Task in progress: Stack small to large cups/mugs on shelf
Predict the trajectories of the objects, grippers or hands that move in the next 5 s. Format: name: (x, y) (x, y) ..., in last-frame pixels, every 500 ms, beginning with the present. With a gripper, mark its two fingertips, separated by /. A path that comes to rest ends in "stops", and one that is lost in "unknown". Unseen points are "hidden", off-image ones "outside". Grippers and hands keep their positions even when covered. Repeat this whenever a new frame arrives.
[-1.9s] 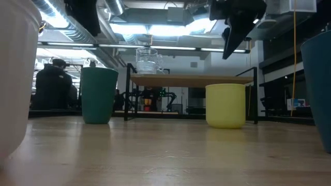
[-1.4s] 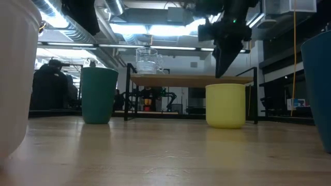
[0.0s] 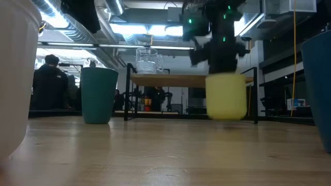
yellow mug: (226, 97) (207, 55) (191, 26) (184, 45) (183, 51) (182, 62) (182, 66) stops
robot's left gripper: (96, 33)/(99, 30) (96, 33)/(99, 30) (96, 33)/(99, 30) (96, 33)/(99, 30) (96, 33)/(99, 30) (96, 33)/(99, 30) (96, 33)/(99, 30) (95, 33)/(98, 30) (92, 32)/(94, 29) (87, 29)/(88, 24) (88, 29)/(91, 24)
robot's right gripper: (221, 96)/(221, 96) (196, 23)/(196, 24) (193, 29)/(194, 29) (186, 44)/(186, 45) (187, 54)/(187, 54) (185, 65)/(185, 65) (184, 65)/(187, 66) (189, 47)/(193, 49) outside/(197, 7) outside outside

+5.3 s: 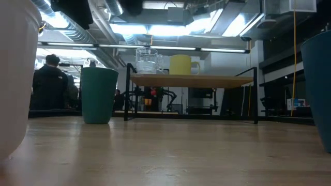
white mug: (12, 79) (12, 79) (12, 79) (27, 84) (60, 75) (172, 35) (208, 53) (211, 86) (208, 103) (205, 104) (202, 104)
robot's left gripper: (88, 29)/(91, 24) (90, 28)/(93, 24) (90, 28)/(93, 23) (91, 28)/(94, 23) (92, 27)/(95, 22) (91, 27)/(95, 22) (92, 27)/(95, 22) (95, 29)/(98, 25) stops
robot's right gripper: outside outside/(34, 28) outside/(37, 59) (1, 50)/(37, 69) (66, 56)/(67, 57) (170, 23)/(170, 23) (187, 60)/(186, 61) (181, 80)/(180, 80) (184, 97)/(183, 97) (184, 93)/(177, 92) (188, 75)/(176, 76)

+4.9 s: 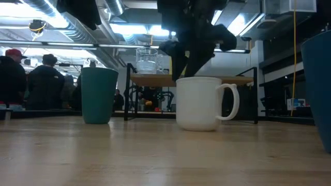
white mug: (202, 104) (202, 104) (202, 104) (202, 104) (202, 104) (202, 104) (208, 104) (207, 104) (207, 104) (209, 104) (201, 51)
robot's right gripper: (185, 80)/(174, 80) (219, 64)/(207, 70) (212, 38)/(207, 48) (206, 52)/(198, 61) (196, 66)/(192, 72) (202, 87)/(197, 90) (215, 100)/(206, 99) (209, 94)/(199, 95) (207, 97)/(197, 98) (210, 102)/(209, 102) (205, 54)/(205, 54)

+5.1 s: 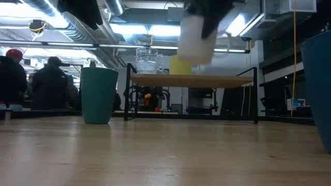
white mug: (199, 40) (187, 30) (186, 55) (187, 60) stops
robot's right gripper: (203, 40)/(203, 40) (189, 29)/(189, 29) (187, 57)/(187, 57) (188, 59)/(188, 59) (188, 57)/(185, 58) (188, 28)/(187, 31) (197, 38)/(194, 45) (190, 52)/(188, 55) (199, 48)/(196, 52) outside/(247, 3) outside/(310, 22)

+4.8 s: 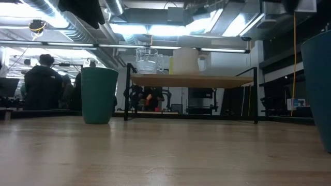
dark blue cup: (322, 90) (322, 90) (322, 90) (323, 89) (288, 44) (220, 6) (214, 13) (216, 31) (216, 57) (216, 66) (216, 66)
robot's right gripper: outside/(292, 12) outside/(307, 36) outside/(309, 66) outside/(320, 94) (264, 42)/(264, 43) outside (214, 8)/(214, 8) (219, 25)/(219, 25) (217, 53)/(217, 53) (217, 63)/(217, 63) (216, 64)/(216, 64)

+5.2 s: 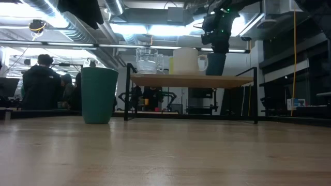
green cup: (98, 95) (98, 95) (98, 95) (98, 95) (98, 95) (98, 95) (98, 95) (102, 95) (119, 96) (137, 97) (149, 97)
robot's left gripper: (98, 28)/(102, 24) (98, 28)/(102, 24) (98, 28)/(102, 24) (97, 28)/(102, 24) (95, 29)/(99, 25) (57, 68)/(63, 68) (56, 101)/(64, 101) (79, 109)/(87, 110) (97, 116)/(103, 118) (113, 113)/(120, 114) (131, 101)/(137, 101)
robot's right gripper: (215, 66)/(215, 66) (218, 66)/(218, 66) (217, 66)/(218, 67) (214, 41)/(216, 44) (208, 11)/(208, 18) (218, 8)/(214, 16) (232, 7)/(227, 15) (237, 3)/(232, 12) stops

